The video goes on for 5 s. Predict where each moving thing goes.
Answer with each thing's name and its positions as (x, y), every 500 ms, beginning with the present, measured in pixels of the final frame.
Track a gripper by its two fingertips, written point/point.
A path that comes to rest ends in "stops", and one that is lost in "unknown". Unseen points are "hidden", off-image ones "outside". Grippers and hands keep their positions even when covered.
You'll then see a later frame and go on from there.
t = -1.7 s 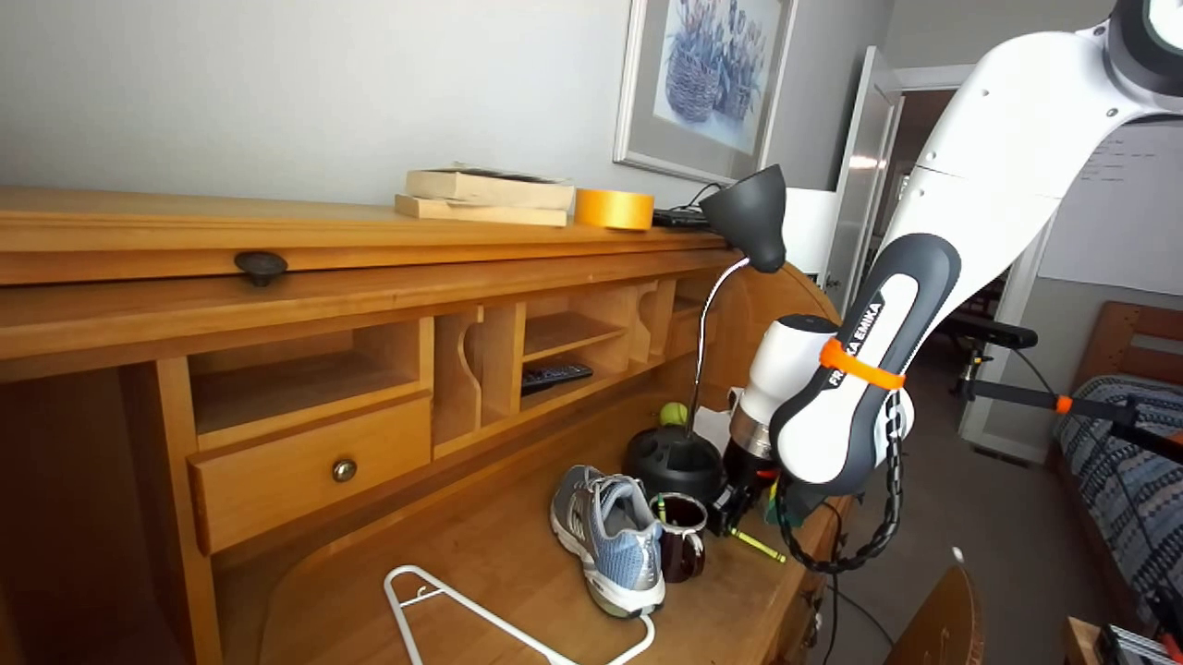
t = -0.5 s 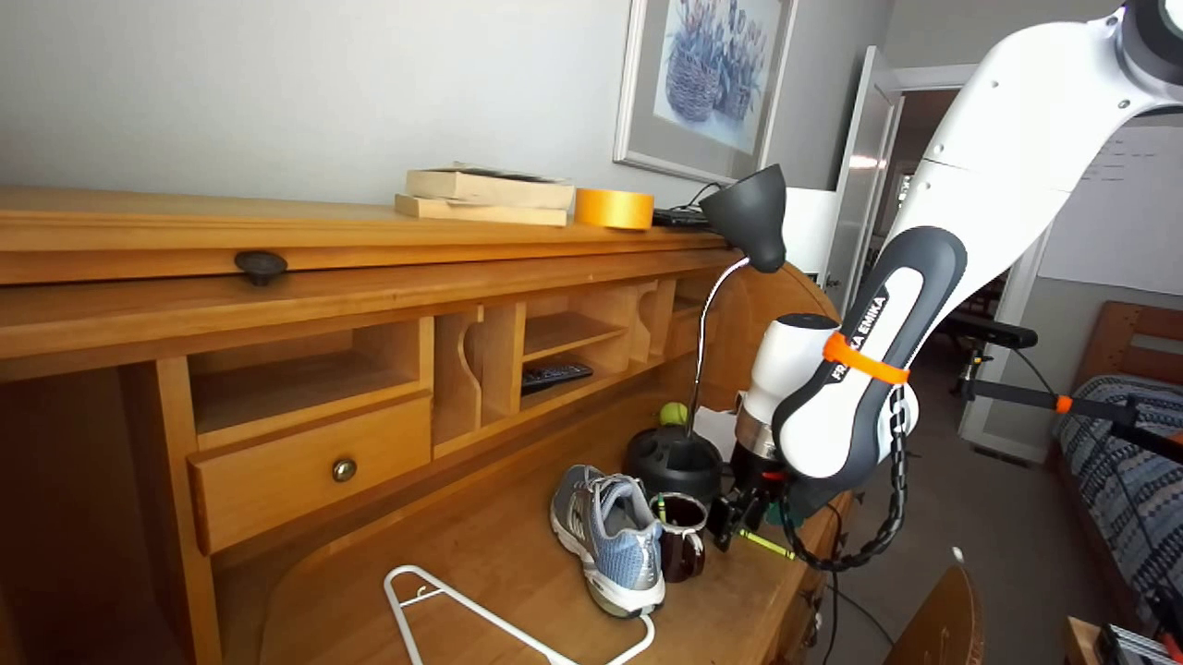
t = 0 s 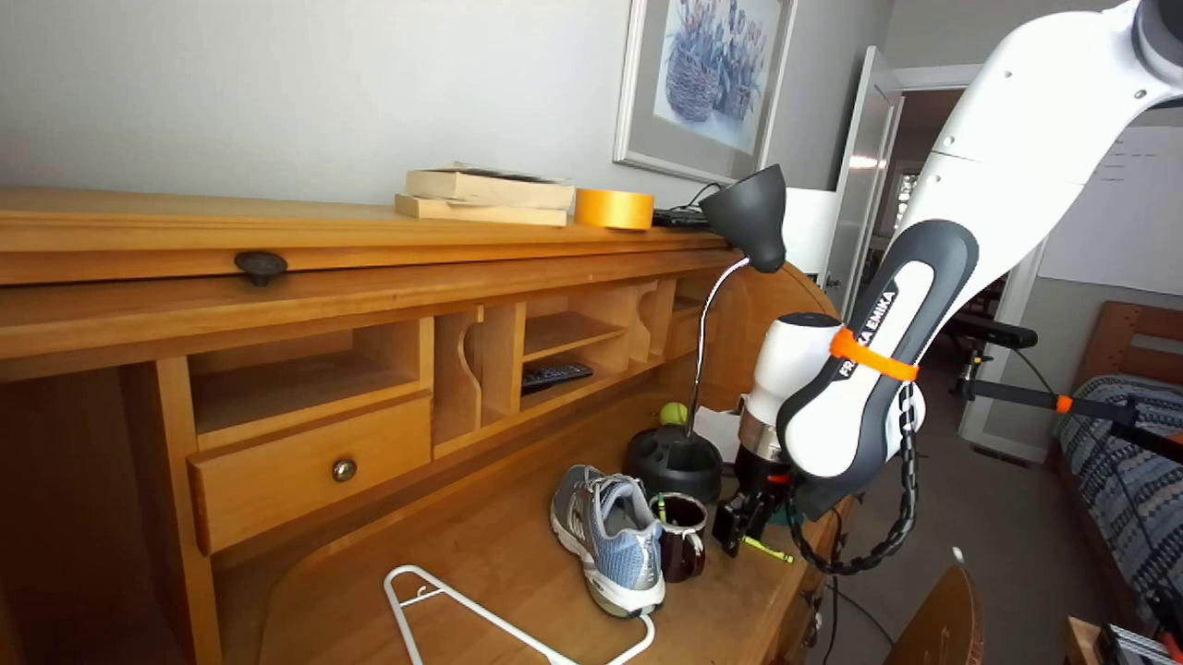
yellow-green crayon: (765, 549) (763, 552) (762, 554) (763, 552) (765, 550) (759, 546) (769, 531) (769, 511) (763, 489) (759, 469) (775, 464)
gripper: (751, 537)/(730, 554) (765, 532)/(735, 555) (758, 534)/(739, 550) (760, 526)/(740, 543) (745, 533)/(741, 537) (739, 531)/(736, 534) (746, 518)/(743, 521) (757, 478)/(752, 480) (759, 458)/(755, 460) (745, 453)/(740, 455) (765, 456)/(759, 457)

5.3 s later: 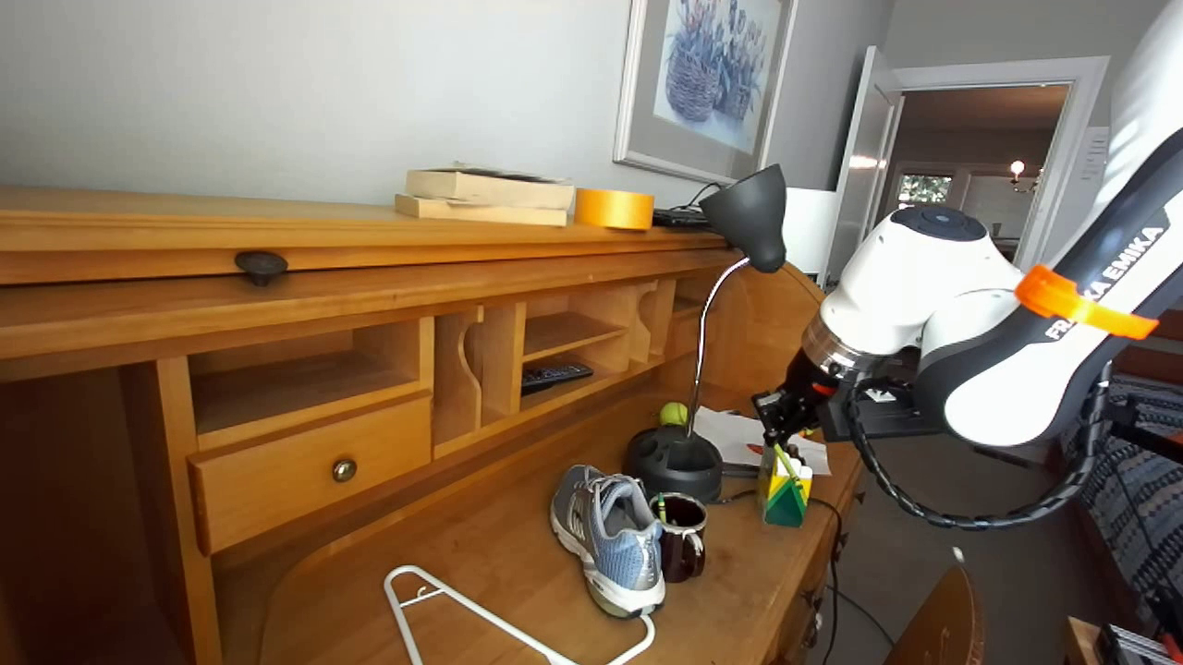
yellow-green crayon: (784, 462) (791, 429) (807, 412) (833, 414) (859, 419) (883, 423) (869, 420) (841, 421) (818, 429) (799, 440) (789, 451)
gripper: (775, 445)/(769, 446) (785, 412)/(779, 412) (805, 397)/(799, 396) (841, 401)/(835, 399) (874, 411)/(867, 409) (885, 410)/(878, 408) (872, 405)/(865, 404) (841, 400)/(834, 400) (808, 414)/(802, 414) (796, 426)/(790, 425) (788, 436)/(782, 435)

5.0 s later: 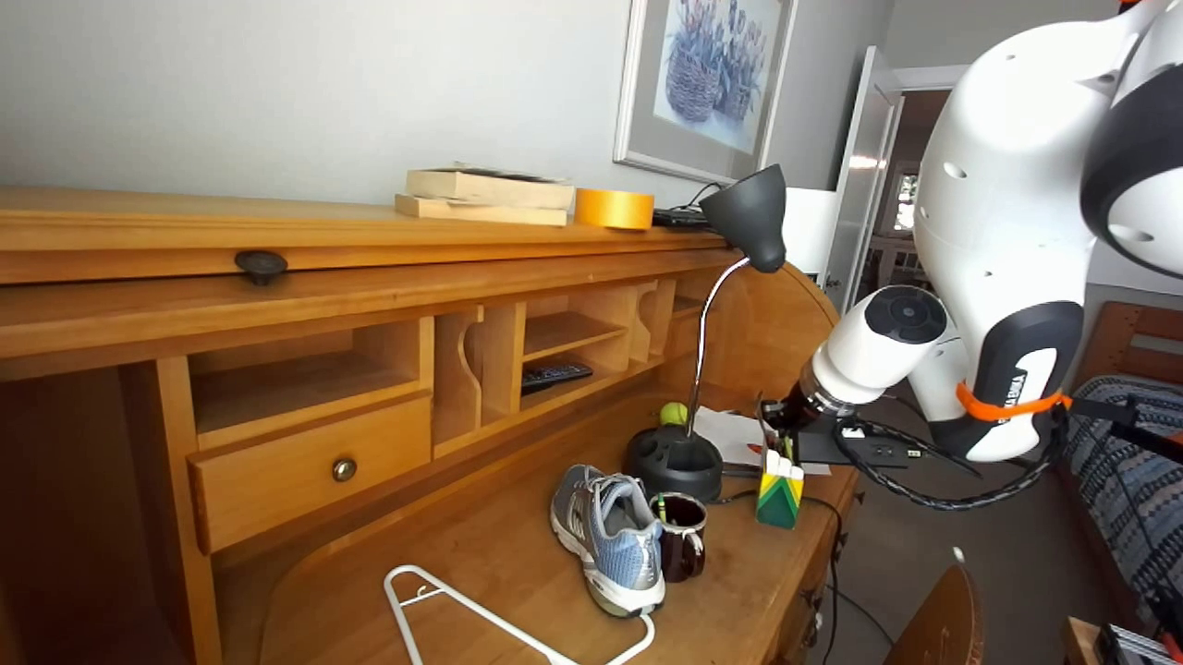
yellow-green crayon: (789, 451) (782, 452) (776, 456) (775, 463) (773, 471) (774, 476) (777, 479) (775, 479) (769, 477) stops
green and yellow crayon box: (778, 486) (771, 486) (766, 488) (764, 491) (763, 495) (765, 497) (767, 498) (764, 498) (759, 498) stops
gripper: (788, 436)/(782, 435) (781, 435)/(776, 435) (777, 442)/(772, 442) (777, 445)/(771, 444) (774, 445)/(768, 445) (776, 447)/(770, 447) (777, 450)/(771, 450) (780, 452)/(774, 452) (796, 457)/(766, 458) (808, 450)/(749, 450) (791, 454)/(731, 453)

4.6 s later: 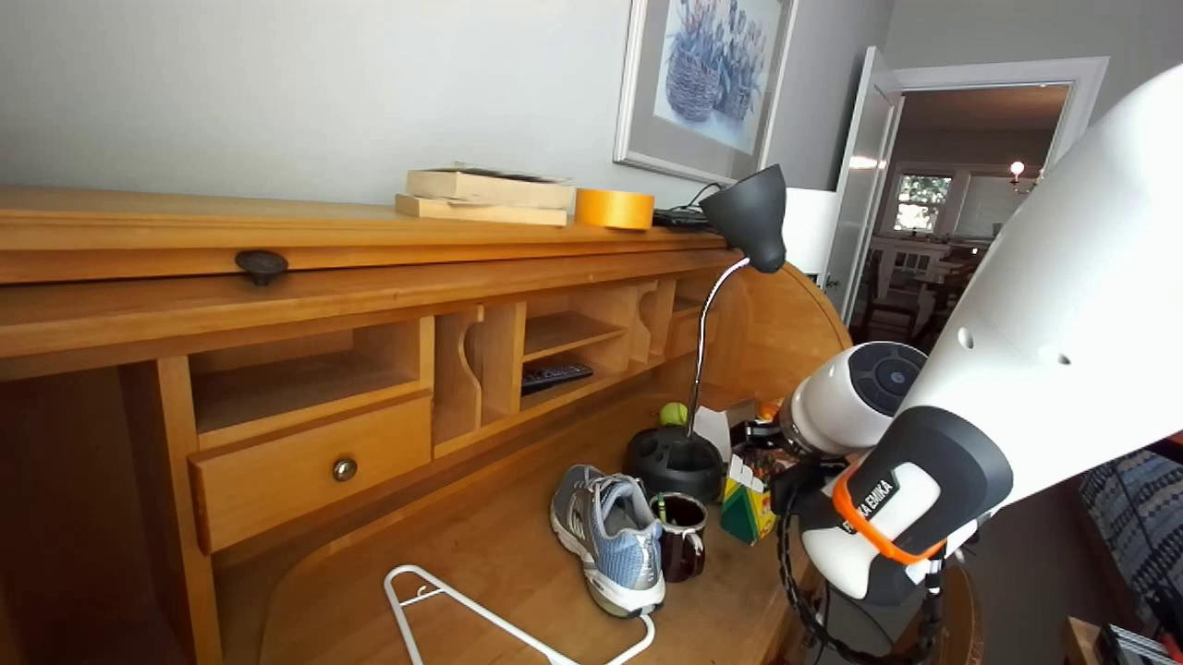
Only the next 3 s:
gripper: (805, 448)/(746, 449) (785, 455)/(725, 454) (778, 457)/(721, 455) (803, 479)/(750, 482) (848, 524)/(796, 532) (885, 498)/(835, 515) (933, 432)/(886, 457)

